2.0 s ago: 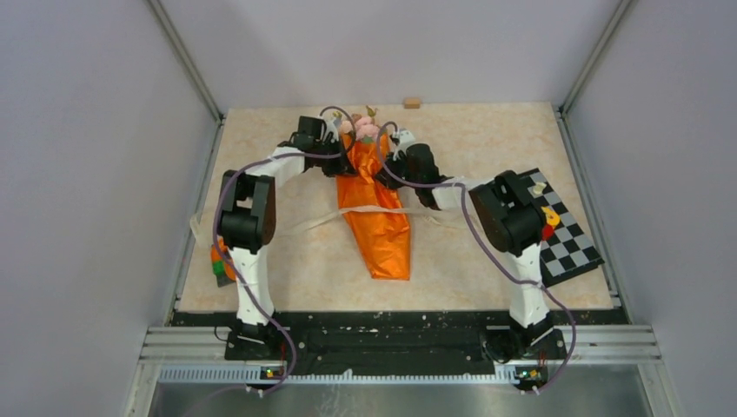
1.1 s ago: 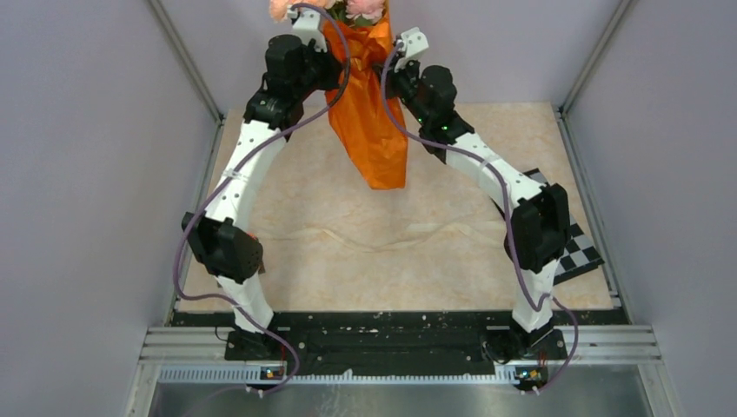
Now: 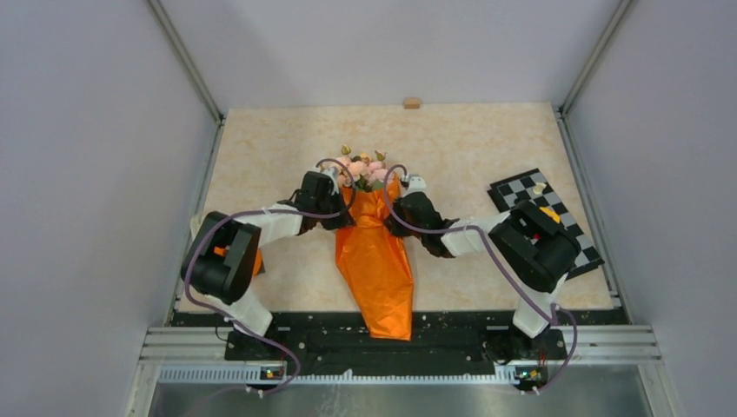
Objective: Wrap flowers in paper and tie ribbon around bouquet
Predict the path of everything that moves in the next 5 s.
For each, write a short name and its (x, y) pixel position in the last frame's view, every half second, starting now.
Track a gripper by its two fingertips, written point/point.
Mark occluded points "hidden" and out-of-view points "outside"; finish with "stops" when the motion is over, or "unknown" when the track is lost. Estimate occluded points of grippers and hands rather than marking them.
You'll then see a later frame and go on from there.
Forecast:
flower bouquet in orange paper: (372, 238) (371, 226) stops
cream ribbon: (363, 242) (363, 242) (363, 242) (363, 242) (363, 242) (363, 242) (362, 242) (360, 243) (360, 243) (366, 242) (377, 237)
robot's left gripper: (353, 222)/(353, 222) (339, 208)/(352, 205) (298, 211)/(326, 198) (270, 240)/(291, 215) (258, 250)/(268, 226) (260, 239)/(260, 239) (253, 253)/(253, 253) (225, 257)/(225, 257) (228, 235)/(228, 235) (260, 207)/(260, 207) (294, 189)/(294, 189)
robot's right gripper: (387, 221)/(387, 221) (386, 207)/(400, 206) (394, 199)/(419, 196) (391, 214)/(416, 205) (397, 215)/(422, 206) (415, 207)/(448, 204) (457, 203)/(489, 213) (501, 218)/(532, 234) (477, 223)/(510, 220) (473, 231)/(498, 222) (483, 223)/(483, 223)

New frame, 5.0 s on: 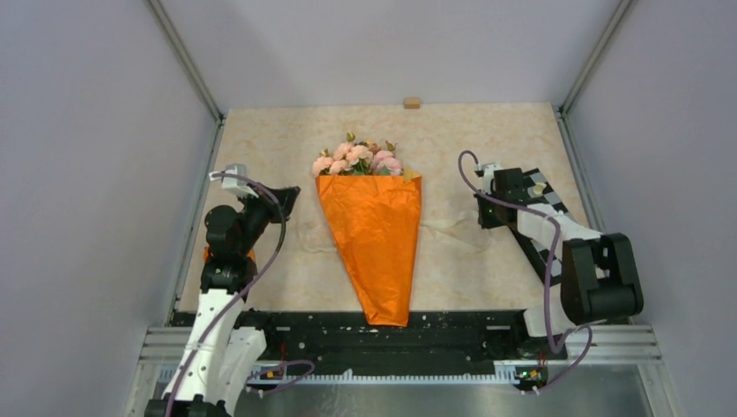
cream ribbon: (378, 236) (380, 227) (382, 218) (384, 214) (385, 215) (381, 220) (384, 220) (393, 218) (404, 219) (402, 218) (392, 217)
robot's left gripper: (298, 187)/(298, 187) (355, 191)/(355, 191) (388, 203)/(388, 203) (392, 206)/(392, 206) (405, 211)/(405, 211) (411, 206)/(412, 208) (412, 205)/(419, 213) (399, 215)/(413, 226) (407, 222)/(420, 231) (412, 226)/(412, 226) (392, 204)/(393, 204)
robot's right gripper: (481, 221)/(481, 221) (433, 178)/(433, 178) (394, 158)/(394, 158) (450, 160)/(451, 160) (416, 167)/(416, 167) (395, 172)/(395, 172) (394, 175)/(395, 175) (451, 174)/(452, 174) (466, 179)/(466, 179) (468, 181)/(468, 181) (438, 175)/(438, 175)

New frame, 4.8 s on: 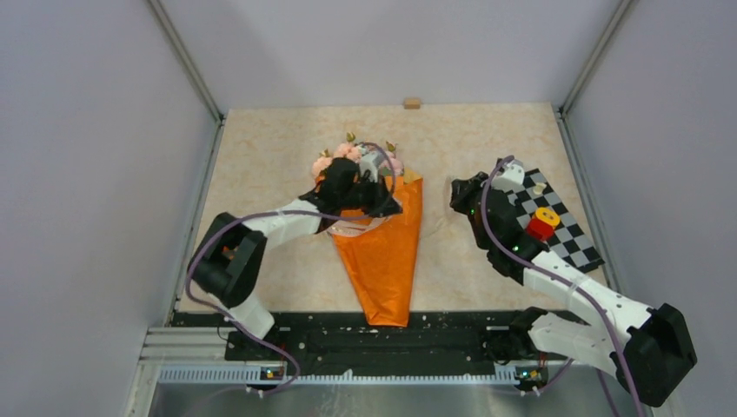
cream ribbon: (396, 218) (385, 214) (379, 214) (378, 217) (378, 218) (378, 219) (378, 220) (380, 219) (382, 218) (384, 215) (379, 223)
robot's right gripper: (456, 180)/(456, 180) (408, 168)/(408, 168) (390, 170)/(390, 170) (380, 179)/(380, 179) (372, 177)/(376, 177) (401, 178)/(426, 178) (383, 203)/(402, 202) (369, 226)/(385, 228) (371, 237)/(371, 237) (404, 191)/(404, 191) (417, 236)/(417, 236)

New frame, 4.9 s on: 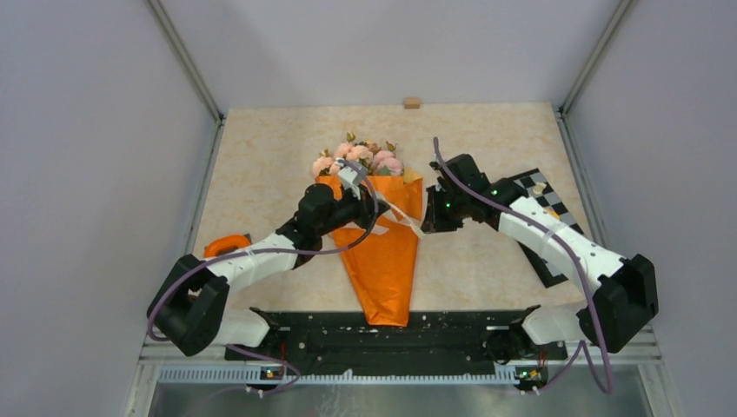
cream ribbon: (380, 222) (375, 226) (373, 231) (378, 237) (381, 239) (381, 239) (381, 239) (378, 227) (375, 211) (377, 205) (385, 206)
robot's left gripper: (388, 204)/(388, 204) (389, 203)/(389, 203) (386, 215)/(386, 215) (381, 229)/(381, 229) (381, 236)/(381, 236) (382, 237)/(382, 237) (372, 233)/(384, 237) (368, 227)/(383, 228) (355, 192)/(355, 192) (341, 175)/(341, 175) (290, 195)/(290, 195)
robot's right gripper: (422, 230)/(422, 230) (393, 243)/(393, 243) (398, 235)/(402, 234) (405, 237)/(421, 234) (409, 227)/(435, 223) (407, 215)/(414, 216) (406, 208)/(406, 208) (405, 208)/(405, 208) (415, 190)/(415, 190) (445, 147)/(445, 147) (512, 165)/(512, 165)

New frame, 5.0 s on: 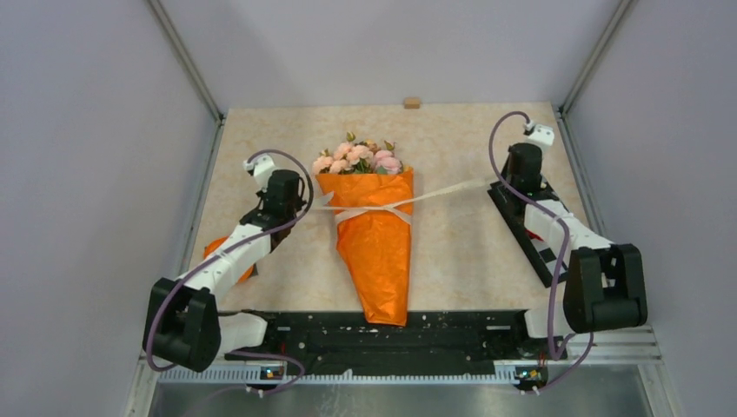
cream ribbon: (386, 206) (387, 212) (387, 218) (388, 224) (386, 227) (383, 225) (376, 208) (372, 207) (375, 212) (379, 219) (376, 221)
robot's left gripper: (289, 197)/(289, 197) (272, 227)/(272, 227) (296, 227)/(296, 227) (305, 226)/(305, 226) (308, 224)/(308, 224) (310, 227)/(310, 227) (324, 219)/(324, 219) (299, 223)/(299, 223) (271, 237)/(271, 237) (275, 237)/(275, 237) (284, 239)/(284, 239)
robot's right gripper: (514, 165)/(515, 165) (559, 179)/(560, 179) (519, 181)/(536, 180) (432, 160)/(447, 127) (424, 228)/(424, 199) (420, 212)/(420, 212) (419, 147)/(419, 147) (434, 150)/(435, 149) (491, 192)/(491, 192) (479, 219)/(481, 208) (441, 227)/(440, 199)

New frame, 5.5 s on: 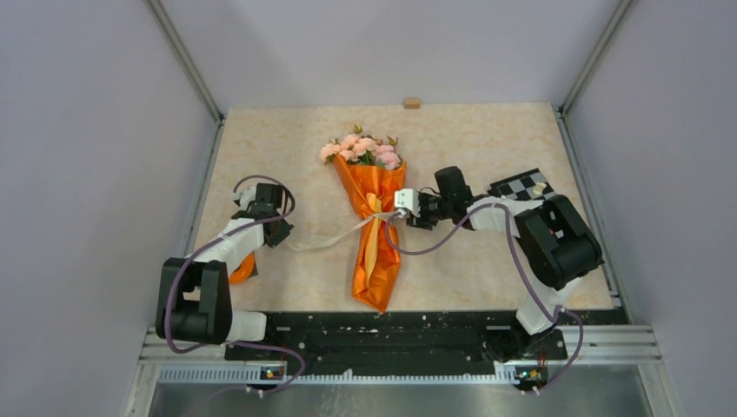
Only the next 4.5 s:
flower bouquet in orange paper: (371, 213) (376, 212) (389, 215) stops
cream ribbon: (372, 223) (379, 223) (393, 228) (394, 231) (397, 230) (397, 230) (394, 230) (391, 228) stops
robot's left gripper: (282, 236)/(282, 236) (264, 245)/(264, 245) (266, 247)/(266, 247) (290, 221)/(323, 214) (356, 229)/(378, 238) (364, 257)/(378, 263) (364, 266)/(364, 266) (329, 239)/(329, 239) (326, 241)/(326, 241) (371, 196)/(371, 196)
robot's right gripper: (407, 222)/(407, 208) (422, 215)/(422, 214) (443, 217)/(443, 217) (444, 222)/(444, 222) (445, 218)/(444, 218) (444, 210)/(444, 210) (443, 203)/(443, 202) (445, 207)/(445, 206) (446, 214)/(446, 214) (429, 241)/(423, 229)

